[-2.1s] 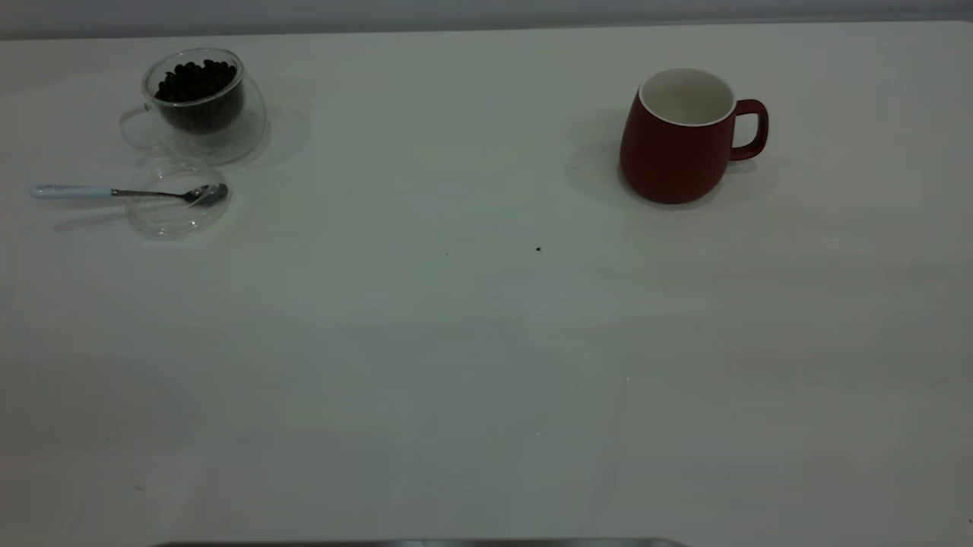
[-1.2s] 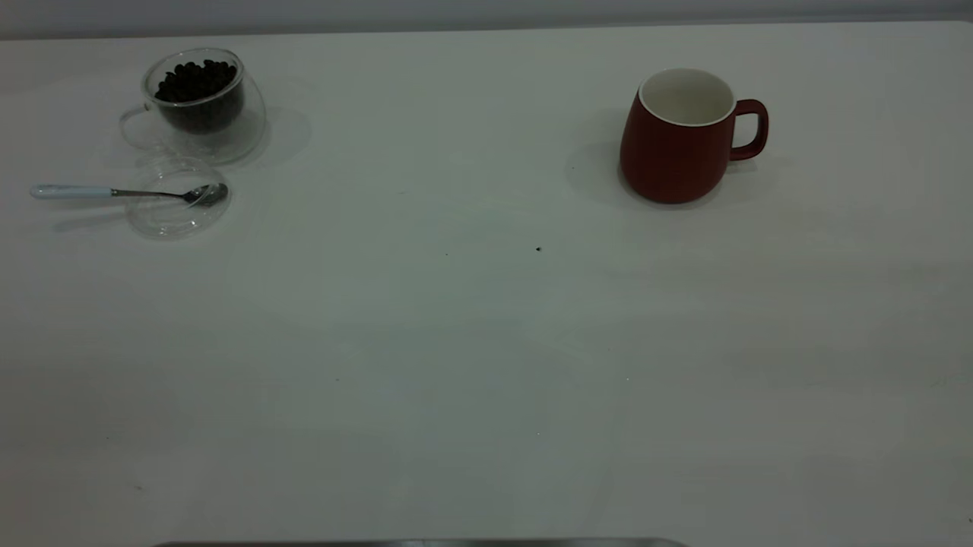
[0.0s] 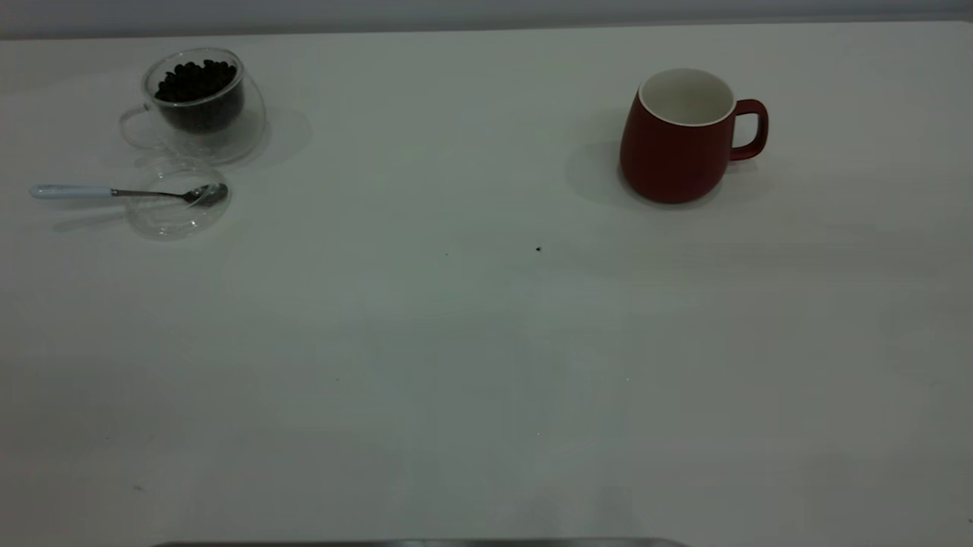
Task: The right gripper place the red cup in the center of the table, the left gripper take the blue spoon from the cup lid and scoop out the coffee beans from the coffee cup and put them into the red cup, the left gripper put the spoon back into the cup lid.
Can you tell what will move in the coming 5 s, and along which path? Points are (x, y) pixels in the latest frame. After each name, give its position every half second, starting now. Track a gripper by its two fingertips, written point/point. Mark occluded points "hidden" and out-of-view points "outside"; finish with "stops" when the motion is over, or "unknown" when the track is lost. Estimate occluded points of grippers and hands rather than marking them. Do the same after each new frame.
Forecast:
red cup: (683, 135) (683, 135) (683, 135) (683, 135) (683, 135) (681, 135) (678, 135) (618, 151) (529, 178) (487, 190) (463, 196)
robot's right gripper: outside outside outside (824, 73)/(862, 62) (804, 99)/(847, 119) (784, 78)/(813, 115) (725, 97)/(750, 135) (654, 103)/(678, 141) (568, 147)/(591, 185) (512, 156)/(534, 195) (485, 147)/(508, 185)

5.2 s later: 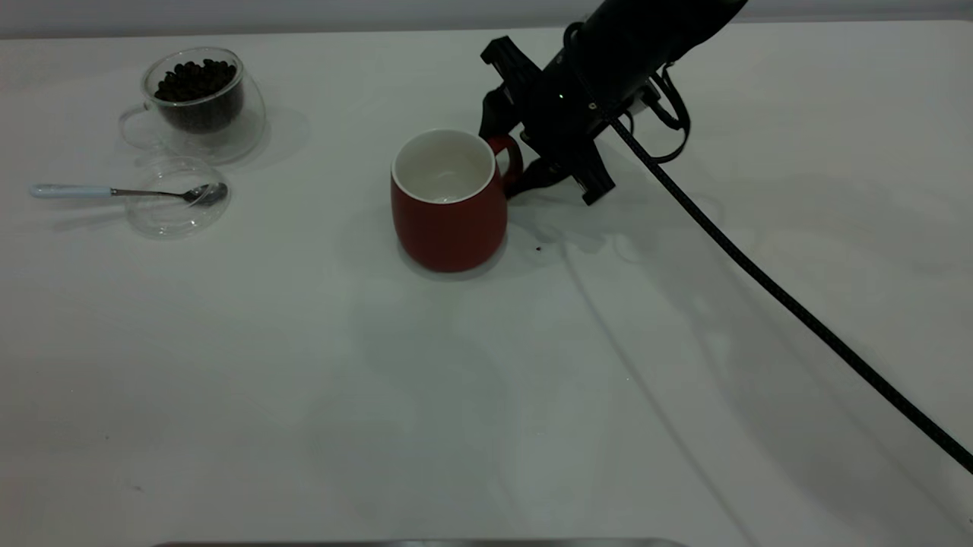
red cup: (452, 199) (482, 186) stops
robot's right gripper: (482, 156)/(509, 194) (528, 132)/(556, 167) (544, 124)/(576, 157) outside/(617, 16) outside outside outside stops

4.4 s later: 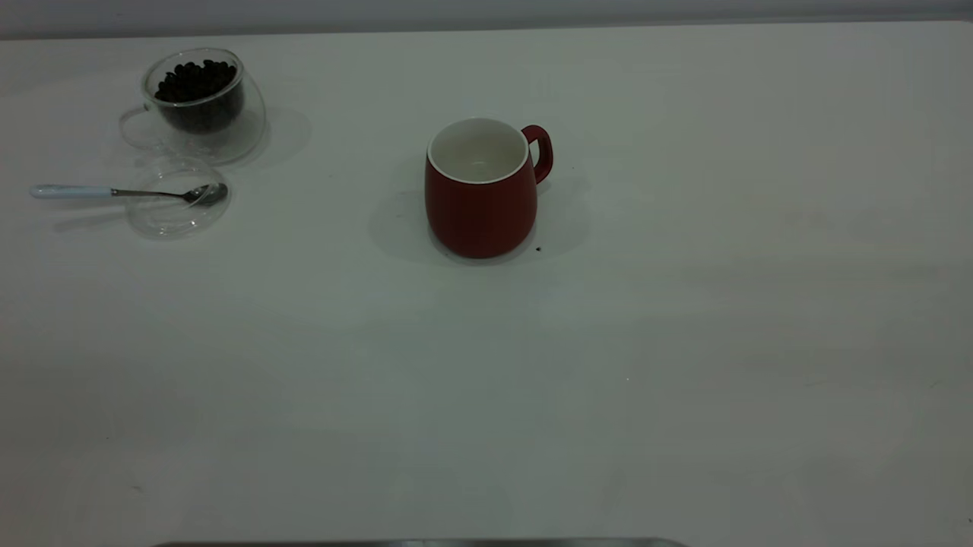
robot's left gripper: outside outside outside outside/(7, 147) outside outside outside outside/(6, 167) (2, 204)/(51, 181) (47, 191)/(87, 167) (67, 201)/(98, 181)

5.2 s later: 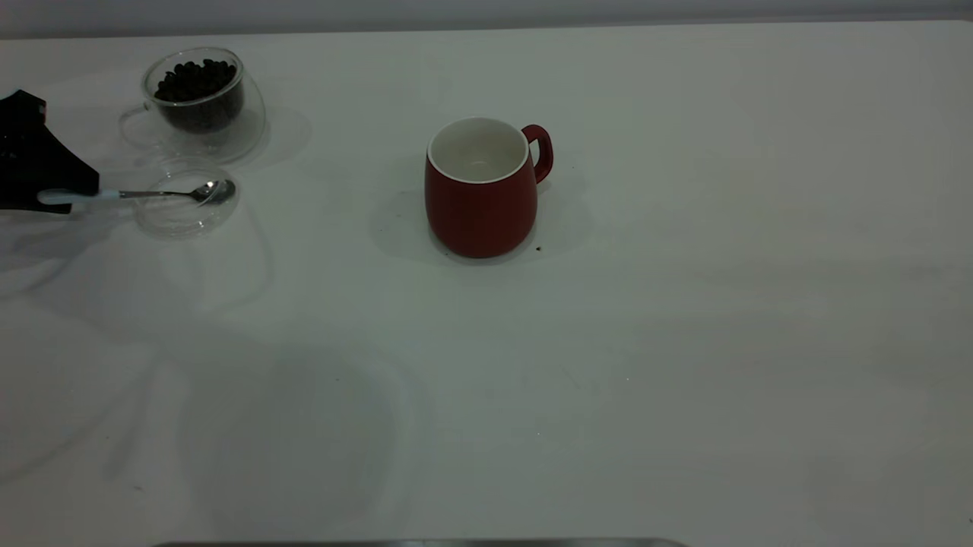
blue-handled spoon: (138, 193) (150, 187) (154, 174) (137, 144) (108, 91) (111, 63) (137, 63) (112, 68) (113, 48) (169, 40) (290, 56)
clear glass lid: (185, 198) (198, 196) (208, 193) stops
spoonful of coffee beans: (205, 76) (205, 76) (206, 75) (207, 73) (207, 73) (207, 73) (211, 76) (198, 73) (202, 47) (256, 40) (374, 64)
robot's left gripper: (71, 201)/(98, 183) (86, 195)/(101, 183) (101, 183)/(109, 175) (76, 135)/(83, 129) outside (45, 53)/(49, 44) (87, 52)/(92, 43) (42, 63)/(44, 53) (48, 41)/(48, 30) (93, 34)/(93, 23) (225, 48)/(227, 38)

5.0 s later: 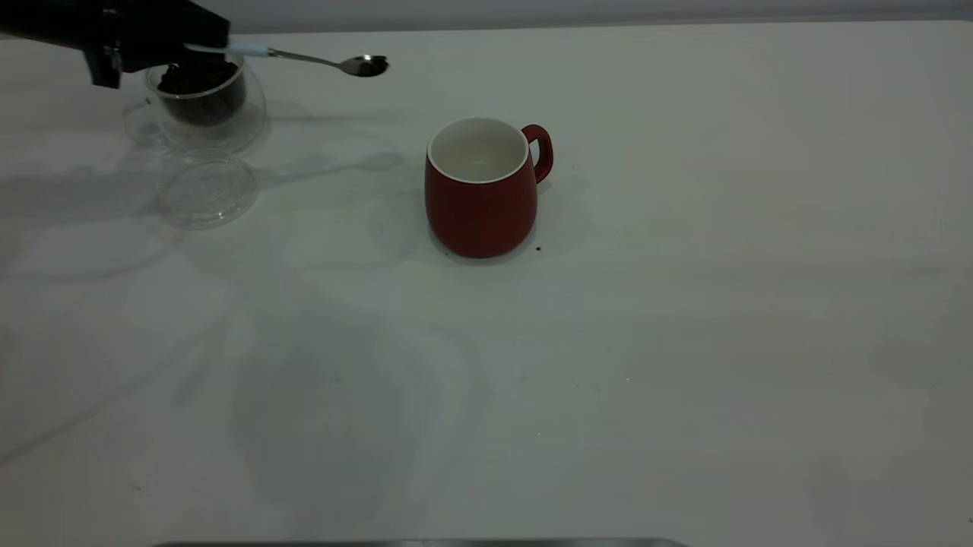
blue-handled spoon: (290, 56) (329, 83) (369, 110) (402, 131) (412, 122) (423, 114) (427, 103) (423, 87) (419, 71) (330, 39) (74, 92)
spoonful of coffee beans: (374, 64) (412, 98) (450, 132) (482, 159) (488, 159) (495, 158) (499, 158) hidden hidden hidden hidden
robot's left gripper: (225, 48)/(227, 38) (297, 56)/(299, 46) (329, 68)/(331, 59) (345, 108)/(349, 101) (385, 109)/(388, 107) (389, 84)/(392, 82) (371, 46)/(374, 44) (370, 47)/(373, 45) (361, 11)/(364, 12) outside outside

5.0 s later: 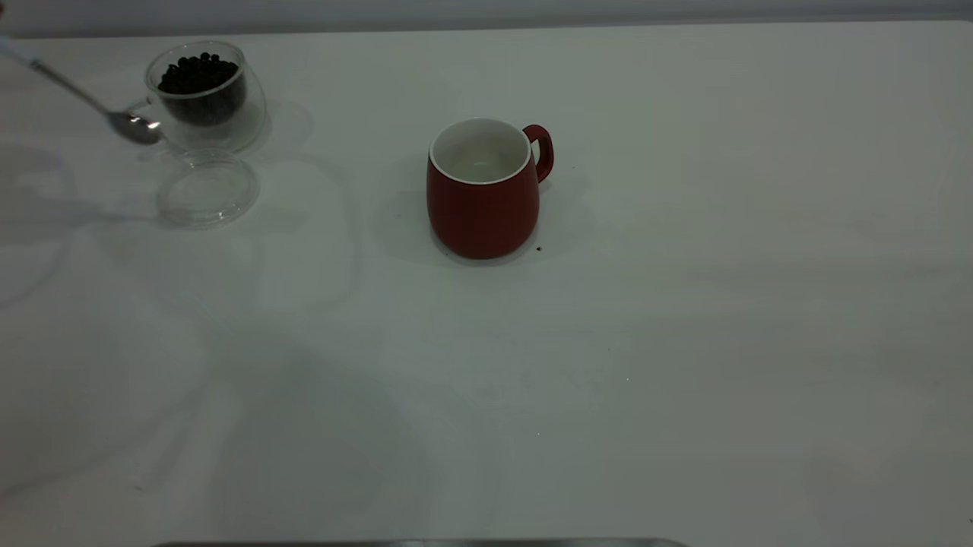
blue-handled spoon: (73, 90) (88, 115) (116, 132) (145, 141) (176, 150) (196, 165) (202, 175) (207, 184) stops
clear glass lid: (207, 190) (207, 190) (207, 190) (210, 189) (221, 187) (237, 184) stops
robot's left gripper: outside (7, 69)/(13, 61) (44, 81)/(49, 73) (73, 106)/(78, 98) (106, 125)/(112, 118) (136, 154)/(141, 147) (139, 175)/(148, 164) (136, 179)/(151, 160) outside outside outside

